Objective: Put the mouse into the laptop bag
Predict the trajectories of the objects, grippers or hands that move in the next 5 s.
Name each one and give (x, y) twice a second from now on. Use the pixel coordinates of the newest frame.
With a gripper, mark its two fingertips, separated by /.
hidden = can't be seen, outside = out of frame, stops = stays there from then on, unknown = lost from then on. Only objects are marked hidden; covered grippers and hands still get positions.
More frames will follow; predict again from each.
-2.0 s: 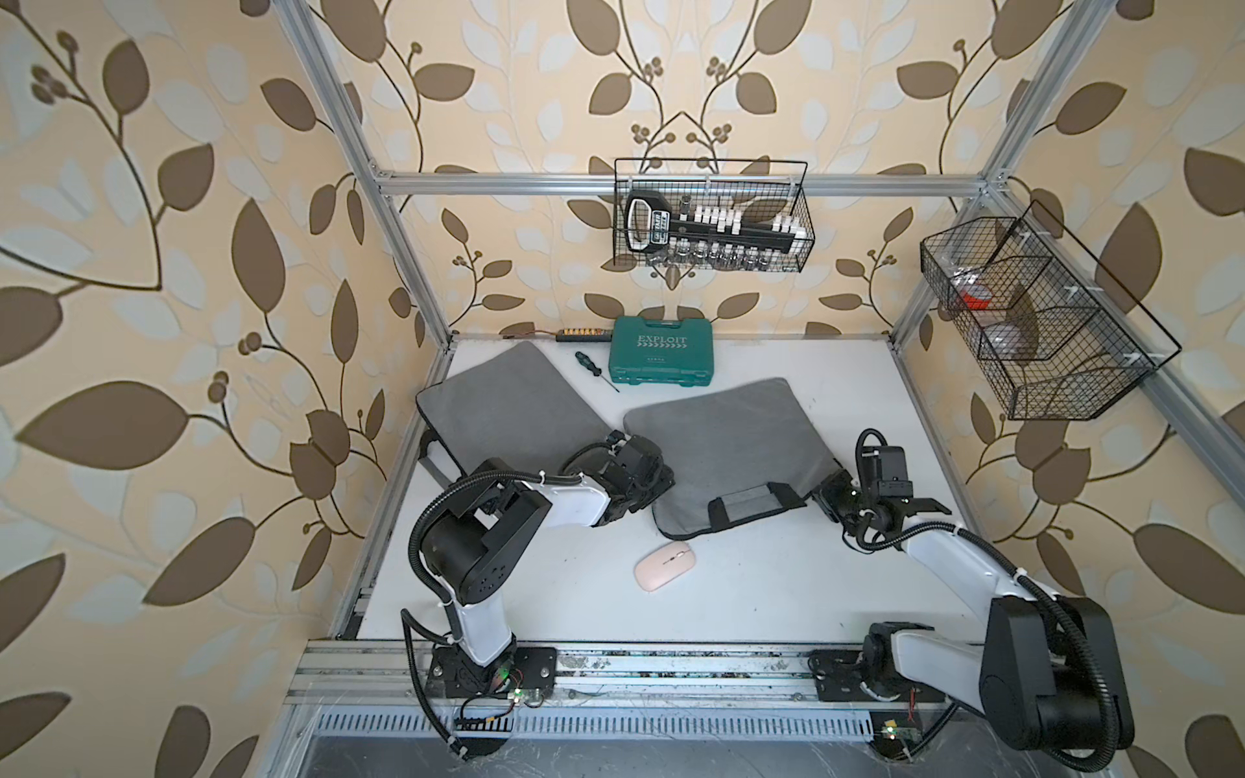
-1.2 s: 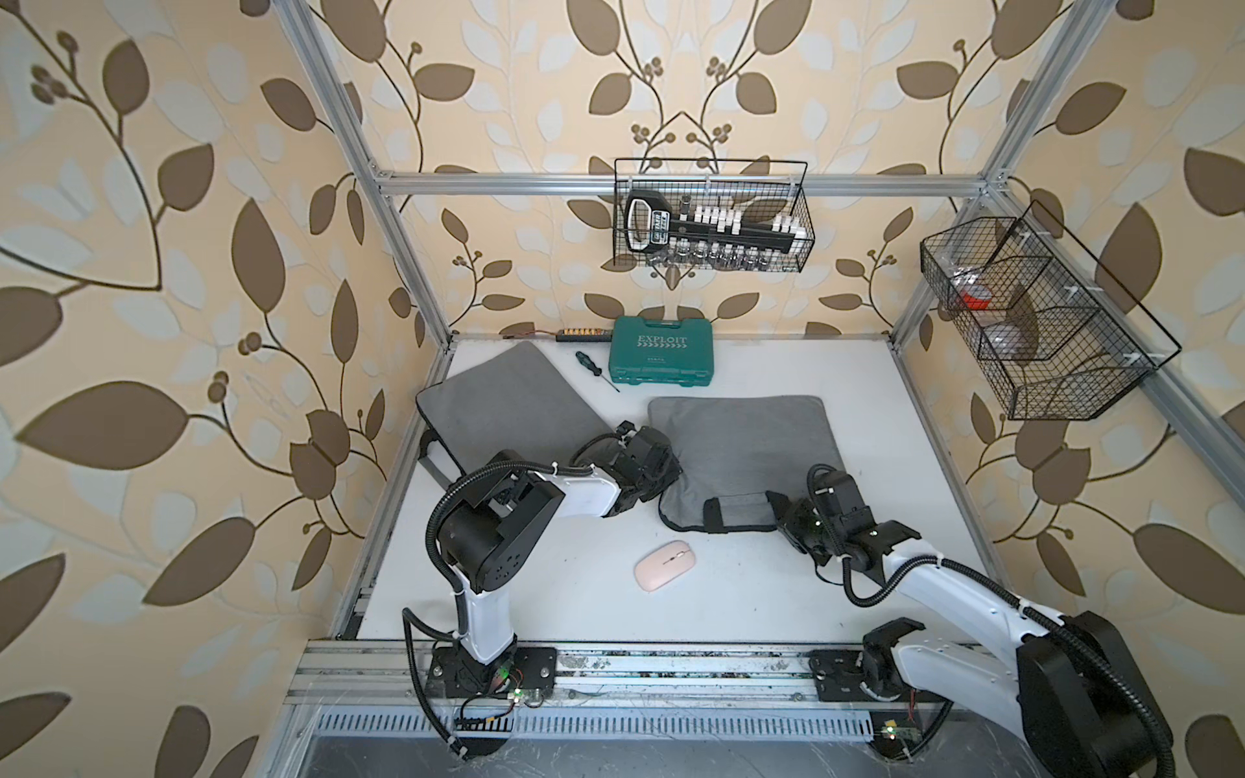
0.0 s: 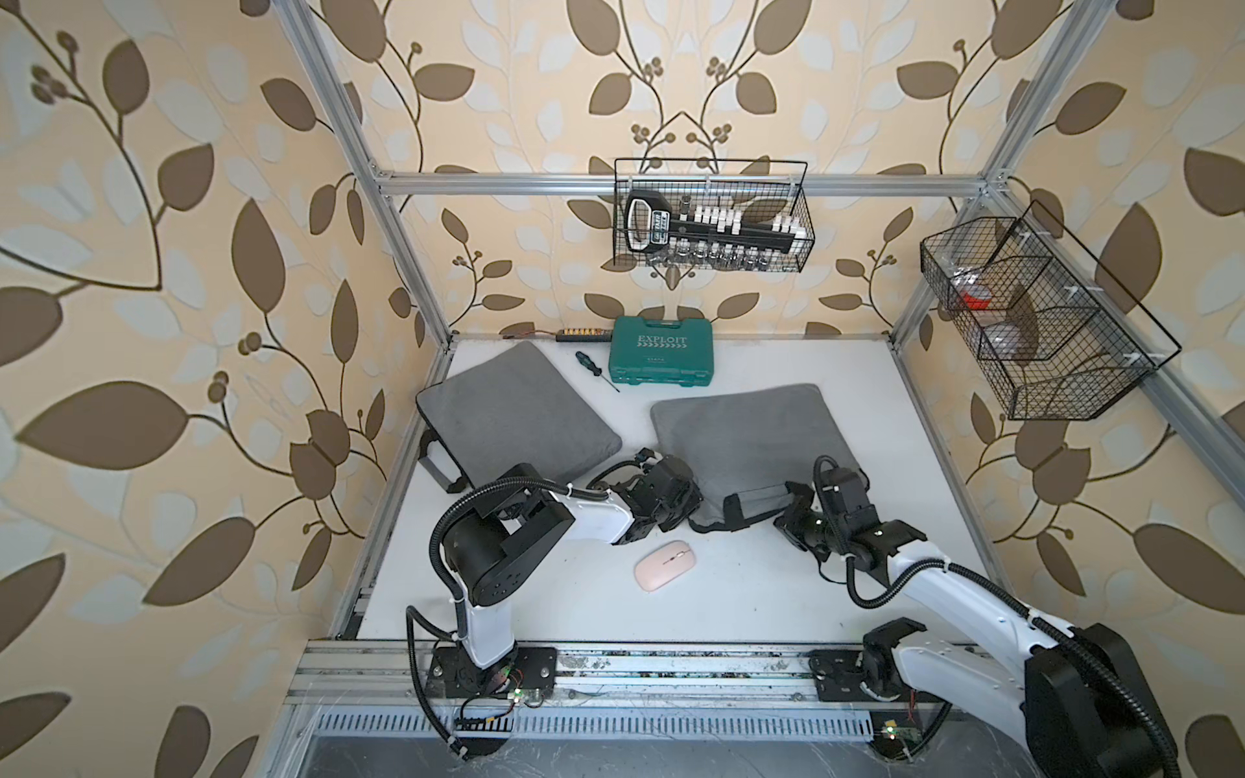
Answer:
grey laptop bag: (755, 453) (763, 455) (784, 447) (796, 447) (802, 449) (774, 445) (774, 440) (778, 451) (767, 445) (756, 439) (755, 434)
robot's left gripper: (697, 498)/(700, 496) (689, 498)/(707, 482) (655, 472)/(686, 443) (698, 446)/(706, 439) (704, 441)/(707, 439) (690, 459)/(692, 456) (669, 478)/(696, 454) (677, 462)/(678, 461) (654, 484)/(672, 467) (703, 509)/(733, 490) (727, 498)/(729, 497)
robot's right gripper: (774, 522)/(775, 523) (752, 534)/(753, 535) (836, 498)/(837, 499) (825, 506)/(825, 507) (764, 542)/(765, 543) (780, 535)/(781, 536) (837, 525)/(837, 527) (801, 540)/(801, 541) (805, 526)/(806, 527) (778, 535)/(779, 536) (760, 553)/(762, 554)

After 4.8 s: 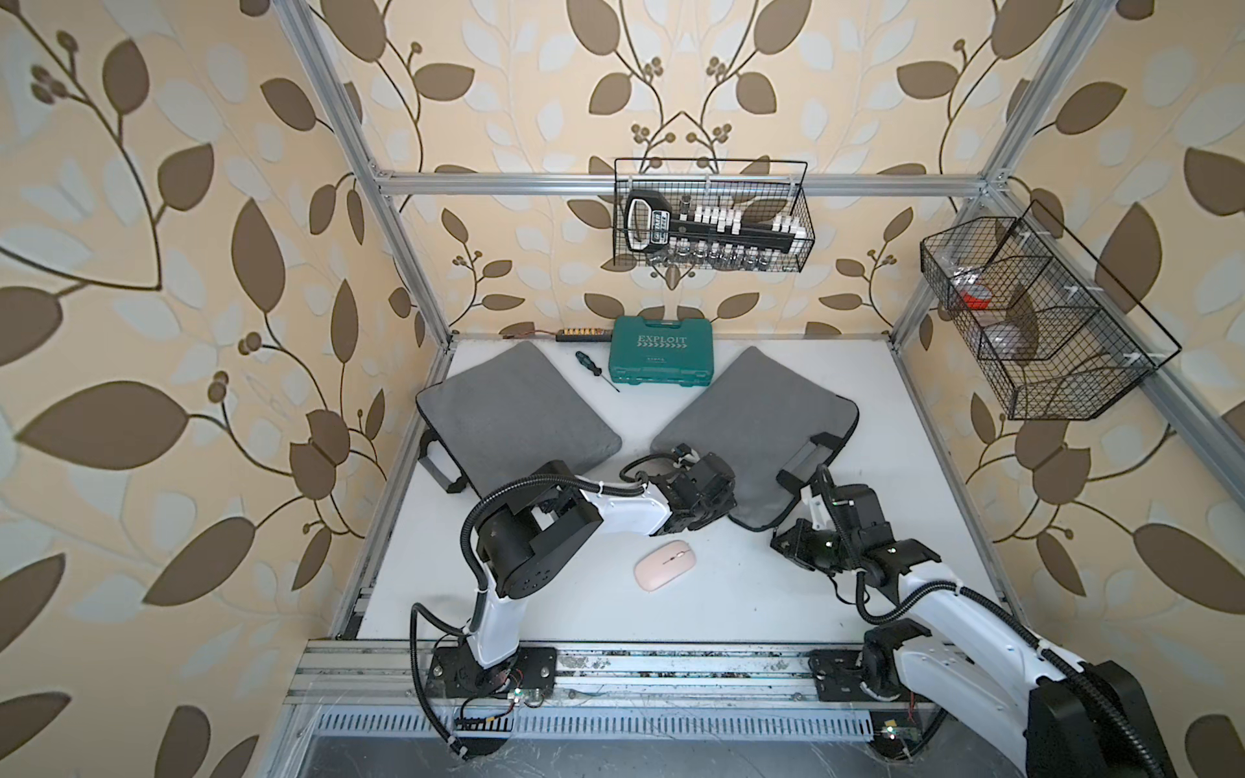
grey laptop bag: (749, 436) (764, 432) (779, 429) (788, 430) (792, 433) (784, 442) (784, 443) (783, 445) (779, 444) stops
robot's left gripper: (724, 500)/(725, 500) (719, 500)/(739, 489) (656, 483)/(690, 457) (685, 458)/(704, 445) (705, 461)/(707, 460) (701, 483)/(703, 482) (694, 486)/(705, 479) (679, 465)/(701, 451) (688, 478)/(689, 478) (681, 482)/(710, 467) (710, 473)/(712, 473)
robot's right gripper: (771, 544)/(772, 544) (753, 554)/(754, 554) (799, 536)/(800, 537) (803, 541)/(804, 542) (802, 537)/(803, 538) (787, 537)/(788, 538) (804, 524)/(819, 545) (819, 526)/(842, 556) (805, 510)/(827, 535) stops

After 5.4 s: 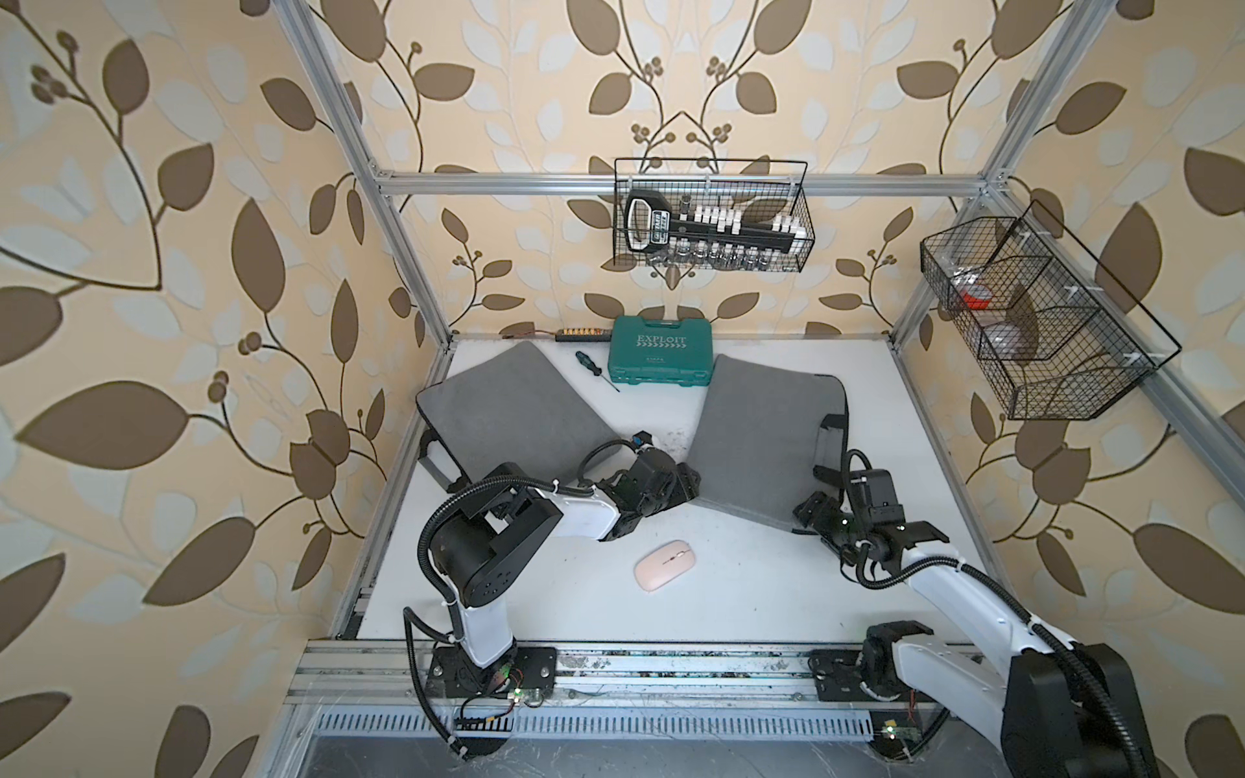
grey laptop bag: (768, 442) (762, 442) (756, 442) (748, 442) (745, 442) (745, 442) (745, 442) (744, 446) (742, 455) (751, 457) (755, 463)
robot's left gripper: (672, 489)/(700, 478) (702, 470)/(704, 470) (661, 451)/(663, 450) (655, 446)/(657, 445) (655, 446)/(657, 445) (655, 446)/(656, 445) (655, 447)/(656, 446) (653, 449)/(655, 448) (654, 476)/(656, 475) (666, 487)/(668, 485) (682, 500)/(684, 499)
robot's right gripper: (795, 511)/(825, 537) (807, 515)/(834, 538) (784, 513)/(816, 535) (739, 533)/(771, 541) (737, 542)/(765, 547) (745, 547)/(766, 551) (755, 552)/(760, 553) (754, 556)/(755, 556) (757, 565)/(758, 566) (784, 553)/(785, 554) (813, 563)/(813, 565)

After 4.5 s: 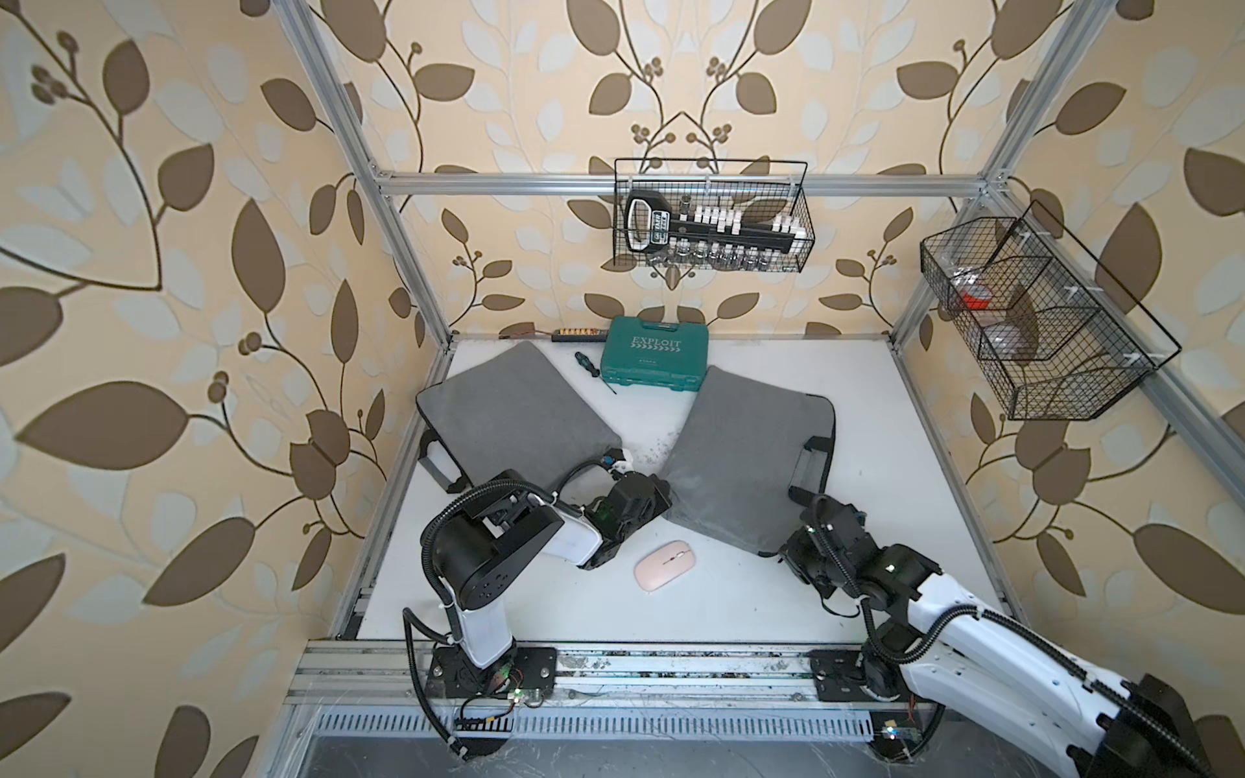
robot's left gripper: (666, 487)/(668, 485) (682, 500)/(684, 499) (678, 500)/(679, 499) (675, 498)/(677, 497) (660, 503)/(690, 482) (675, 520)/(707, 497) (665, 534)/(698, 506) (716, 510)/(721, 507) (722, 503)/(724, 502) (717, 501)/(719, 500) (697, 485)/(699, 484)
robot's right gripper: (784, 553)/(785, 554) (813, 563)/(813, 565) (797, 570)/(797, 571) (786, 573)/(787, 574) (780, 564)/(781, 565) (799, 547)/(800, 549) (797, 530)/(798, 532) (802, 542)/(803, 543) (790, 544)/(791, 546) (771, 546)/(772, 548) (731, 524)/(760, 548)

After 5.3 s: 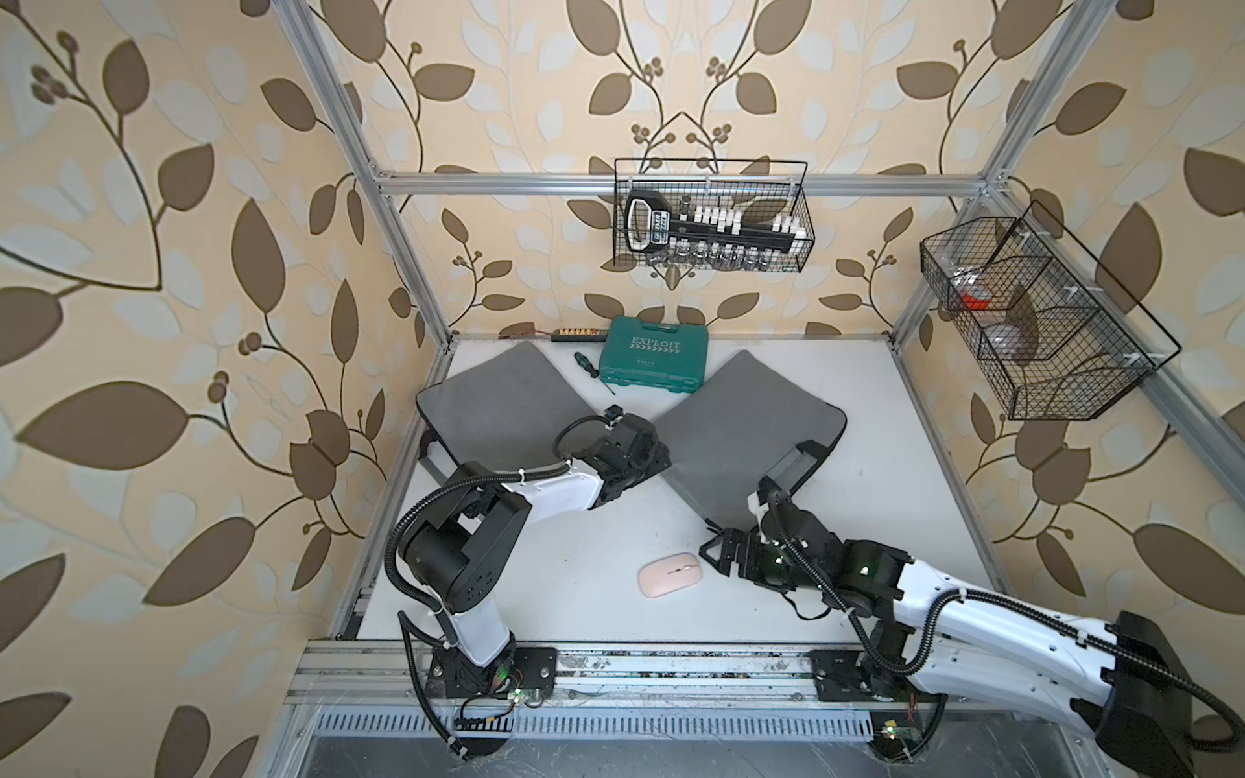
pink computer mouse: (669, 574) (662, 575) (634, 578) hidden hidden hidden (870, 482) (861, 489) (846, 488) (825, 467) (807, 443)
robot's left gripper: (645, 461)/(666, 450) (592, 445)/(633, 422) (549, 499)/(594, 475) (537, 504)/(580, 476) (549, 499)/(592, 473) (684, 465)/(729, 465) (751, 469)/(792, 486) (767, 462)/(769, 463) (780, 438)/(782, 439) (786, 422)/(788, 422) (780, 415)/(781, 416)
robot's right gripper: (701, 552)/(741, 565) (662, 578)/(706, 583) (605, 562)/(653, 559) (622, 586)/(658, 577) (631, 570)/(657, 566) (787, 458)/(812, 472) (857, 475)/(879, 495) (845, 484)/(866, 502) (835, 468)/(853, 486) (818, 450)/(834, 467) (802, 421)/(830, 450)

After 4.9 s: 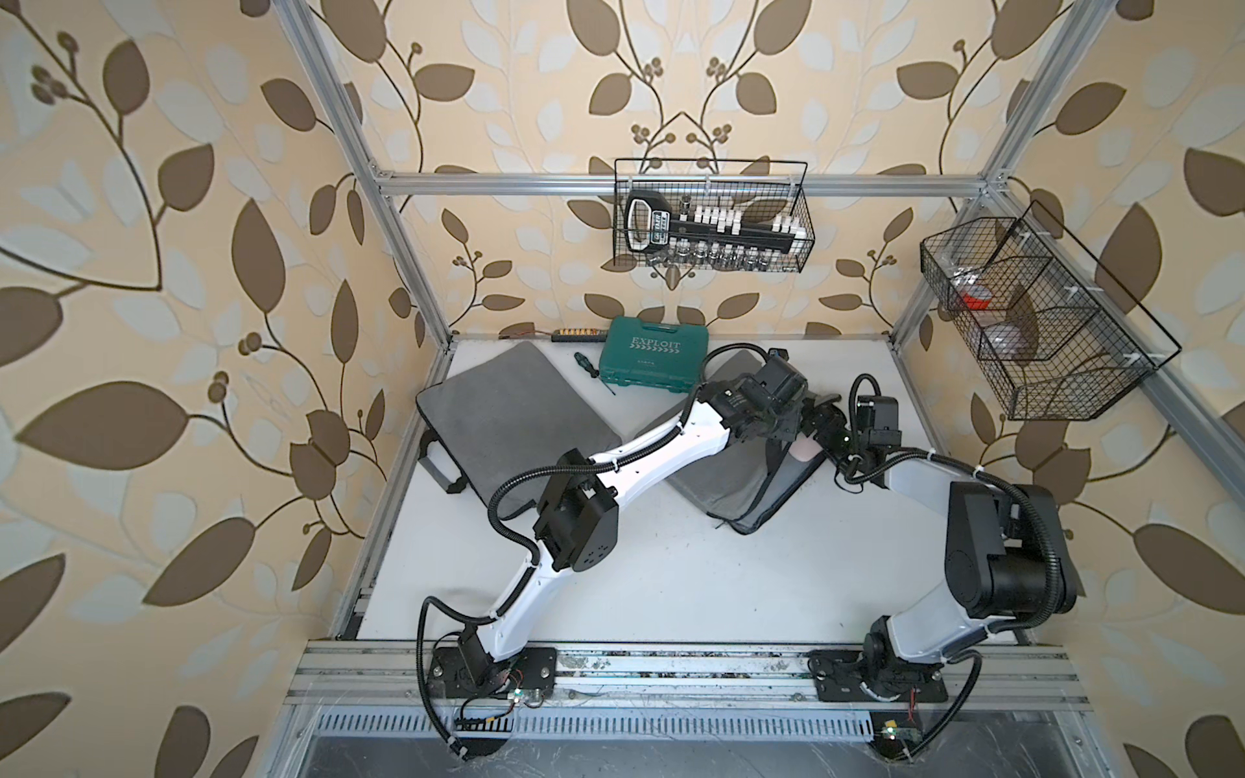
robot's left gripper: (781, 417)/(783, 417) (752, 429)/(788, 433) (634, 480)/(681, 473) (660, 495)/(698, 481) (696, 487)/(702, 483) (700, 483)/(703, 481) (700, 484)/(703, 482) (693, 479)/(696, 477) (677, 474)/(680, 472) (677, 471)/(680, 469) (651, 518)/(681, 498)
robot's right gripper: (801, 420)/(830, 449) (845, 427)/(874, 463) (718, 505)/(753, 513) (714, 530)/(742, 534) (713, 533)/(740, 536) (723, 546)/(744, 549) (723, 523)/(731, 526) (730, 535)/(731, 535) (723, 547)/(724, 547) (729, 547)/(731, 547) (696, 535)/(697, 535)

